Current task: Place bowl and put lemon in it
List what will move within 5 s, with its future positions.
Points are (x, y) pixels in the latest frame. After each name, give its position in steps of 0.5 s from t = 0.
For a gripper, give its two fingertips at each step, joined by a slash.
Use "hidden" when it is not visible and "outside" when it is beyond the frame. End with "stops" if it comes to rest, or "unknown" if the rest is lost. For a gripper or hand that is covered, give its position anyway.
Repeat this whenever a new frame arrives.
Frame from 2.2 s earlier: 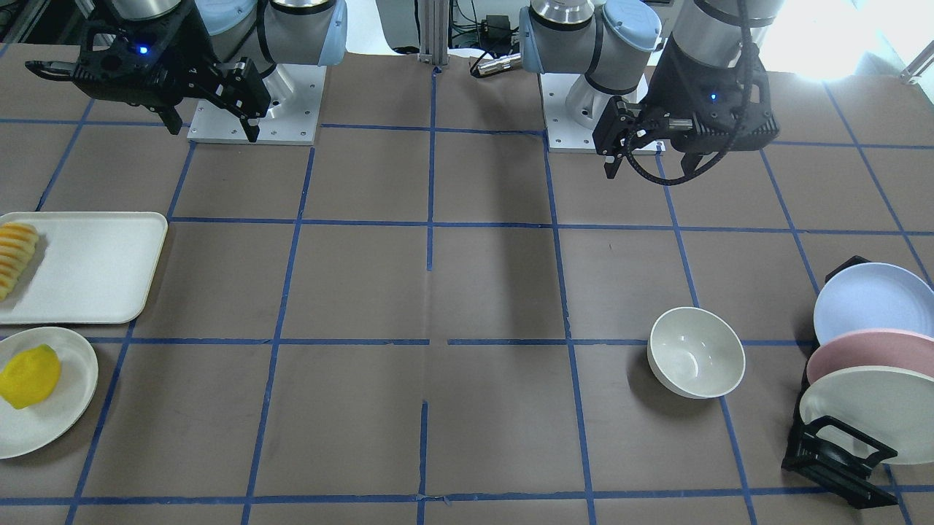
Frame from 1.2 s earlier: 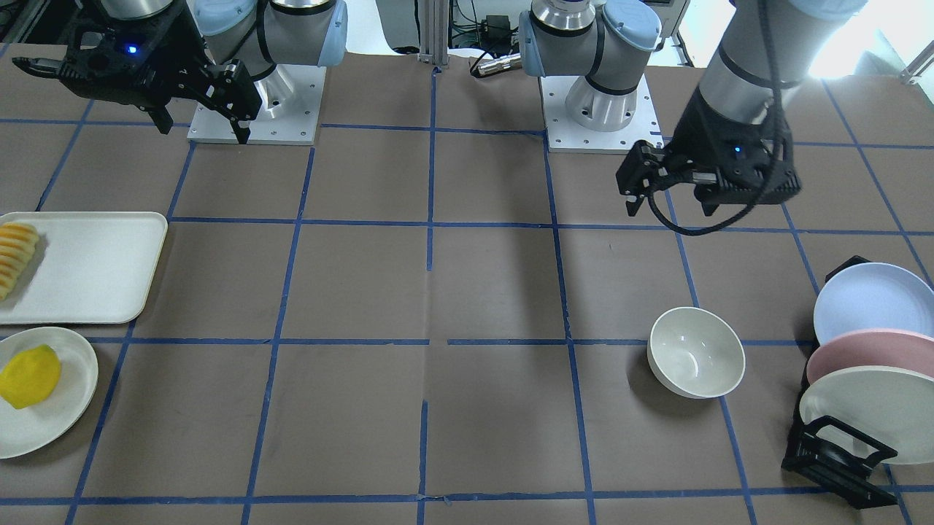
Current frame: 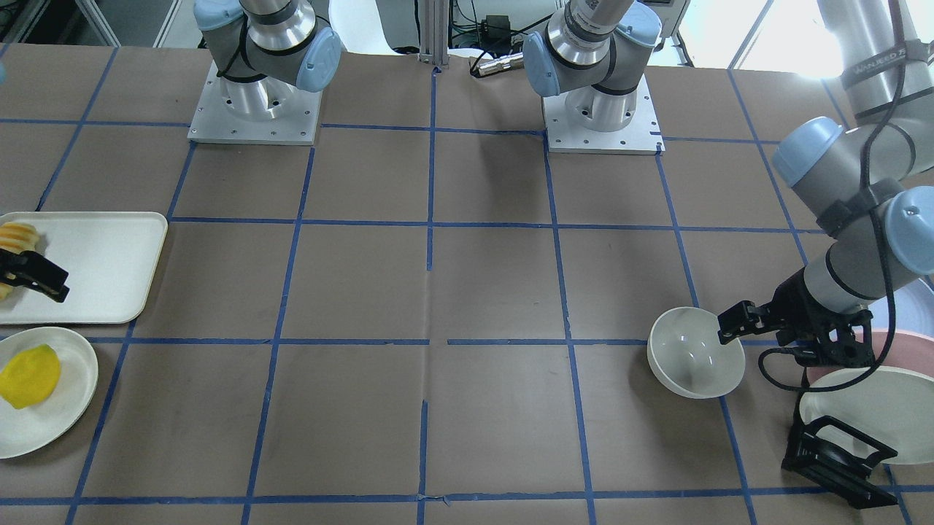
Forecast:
white bowl: (696, 351) (696, 351) (696, 351) (696, 351) (693, 347) (689, 342) (594, 335) (485, 329) (438, 326) (430, 332) (430, 338)
yellow lemon: (28, 376) (28, 376) (28, 376) (28, 376) (27, 378) (27, 381) (45, 393) (65, 398) (71, 389) (90, 386) (129, 382)
robot's left gripper: (776, 340)/(722, 338) (764, 345)/(716, 343) (747, 350)/(709, 348) (731, 354)/(714, 353) (725, 354)/(725, 354) (716, 344)/(716, 344) (616, 334)/(616, 334) (509, 325)/(509, 325) (472, 319)/(472, 319) (474, 335)/(468, 336) (535, 314)/(486, 318)
robot's right gripper: (62, 291)/outside (38, 338)/outside (52, 362)/outside (52, 365)/(11, 361) (29, 358)/outside (62, 362)/(13, 361) (102, 380)/(55, 380) (92, 380)/(43, 379) (100, 370)/(53, 369) (111, 355)/(64, 353) (153, 361)/(104, 363)

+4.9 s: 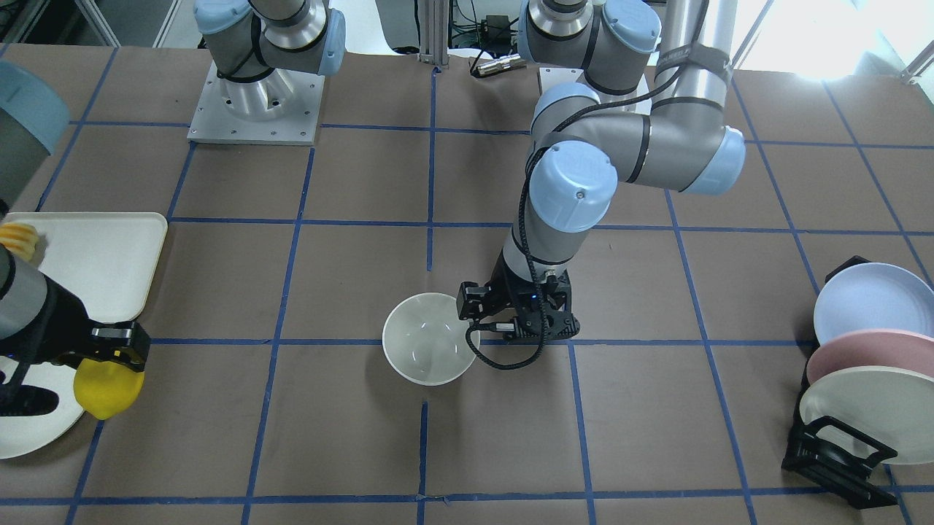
yellow lemon: (108, 385) (208, 372) (308, 360) (407, 347) (416, 347) (424, 347) (433, 347) stops
robot's left gripper: (518, 324)/(477, 327) (616, 268)/(553, 269) (659, 221)/(592, 222) (667, 194)/(598, 195) (663, 187)/(595, 187) (660, 188)/(592, 189) (660, 187)/(593, 188) (664, 187)/(597, 188) stops
robot's right gripper: (139, 361)/(90, 361) (240, 356)/(193, 361) (333, 342)/(290, 348) (415, 325)/(377, 332) (438, 326)/(401, 329) (439, 330)/(403, 329) (445, 334)/(410, 333) (450, 334)/(416, 333) (452, 335)/(409, 329) (447, 341)/(393, 330) (375, 296)/(313, 283)

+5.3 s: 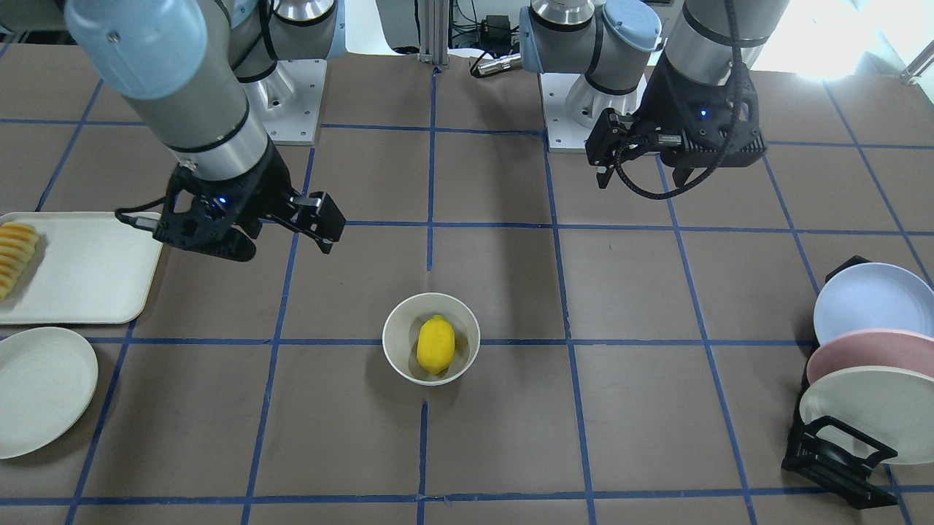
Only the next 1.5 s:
robot's right gripper: (327, 247)/(262, 233) (264, 173)/(190, 166) (250, 142)/(178, 137) (251, 139)/(181, 134)

